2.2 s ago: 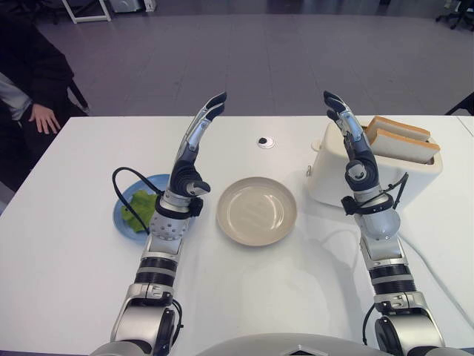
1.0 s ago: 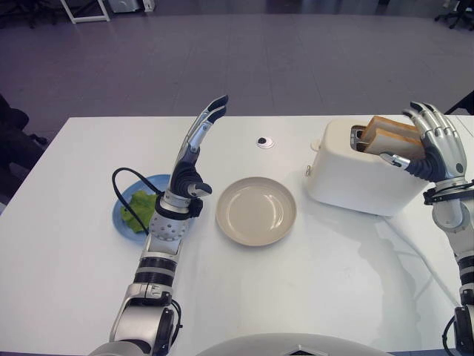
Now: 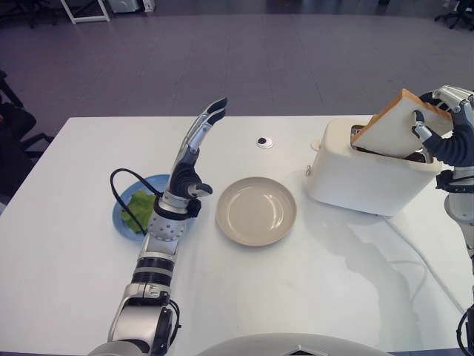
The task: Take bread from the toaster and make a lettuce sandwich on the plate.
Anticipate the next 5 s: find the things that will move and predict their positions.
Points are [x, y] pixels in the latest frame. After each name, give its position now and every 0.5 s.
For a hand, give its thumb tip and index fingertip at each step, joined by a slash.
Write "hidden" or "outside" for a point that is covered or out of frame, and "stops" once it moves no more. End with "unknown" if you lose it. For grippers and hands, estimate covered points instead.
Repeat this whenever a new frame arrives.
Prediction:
slice of white bread: [400, 132] [367, 133] [261, 206] [257, 213] stops
green lettuce leaf: [150, 210] [151, 210] [153, 211] [159, 216] [158, 215] [152, 214] [150, 214] [147, 218] [155, 203] [191, 197] [235, 197]
blue plate: [155, 208] [155, 208] [155, 208] [155, 208] [155, 208] [153, 212] [151, 214] [150, 216] [146, 218] stops
left robot hand: [212, 191]/[225, 111] [187, 182]/[177, 131] [173, 211]/[164, 185] [168, 211]/[169, 194] [182, 215]/[177, 188] [176, 215]/[177, 197] [181, 205]/[181, 183] [174, 213]/[173, 191] [170, 210]/[173, 192] [204, 205]/[209, 190] [249, 206]/[254, 192]
right robot hand: [416, 113]/[421, 98] [381, 112]/[383, 95] [253, 187]/[251, 173] [249, 196]/[246, 166] [259, 182]/[258, 142] [261, 177]/[259, 140] [264, 174]/[259, 140] [267, 174]/[259, 140] [268, 176]/[259, 140] [271, 173]/[265, 135] [284, 163]/[278, 121]

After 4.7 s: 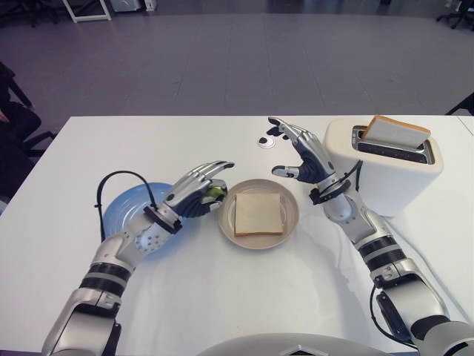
slice of white bread: [392, 142] [392, 142] [392, 142] [390, 142] [386, 136] [377, 107] [302, 170] [264, 205] [260, 205] [257, 205] [256, 205]
green lettuce leaf: [207, 196] [253, 198] [261, 212] [261, 212] [261, 212] [261, 212] [261, 213] [262, 211] [263, 208] [264, 205] [263, 204]
left robot hand: [221, 204]/[225, 190] [267, 207]/[273, 193] [282, 242]/[295, 200] [271, 228]/[284, 183] [248, 210]/[260, 158] [215, 196]/[229, 131] [185, 233]/[232, 161] [189, 253]/[242, 187] [213, 253]/[252, 202] [237, 253]/[261, 217] [238, 261]/[253, 242]
right robot hand: [273, 171]/[267, 132] [292, 158]/[286, 113] [366, 116]/[382, 58] [387, 133]/[408, 99] [386, 129]/[399, 113] [385, 98]/[404, 76] [304, 158]/[312, 139] [269, 180]/[268, 155] [278, 161]/[272, 124] [287, 142]/[276, 92] [284, 210]/[273, 184]

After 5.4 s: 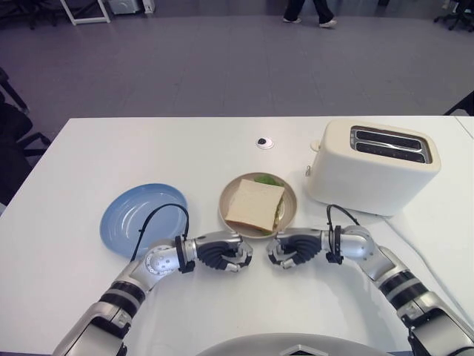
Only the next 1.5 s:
slice of white bread: [255, 207] [246, 182] stops
slice of white bread: [255, 204] [245, 178] stops
green lettuce leaf: [262, 203] [250, 177] stops
beige plate: [258, 205] [246, 179] stops
left robot hand: [239, 268]/[247, 263] [244, 214]/[241, 195] [211, 204]/[238, 133] [208, 200]/[233, 126]
right robot hand: [282, 265]/[271, 258] [267, 202]/[264, 191] [339, 176]/[306, 121] [355, 181]/[312, 116]

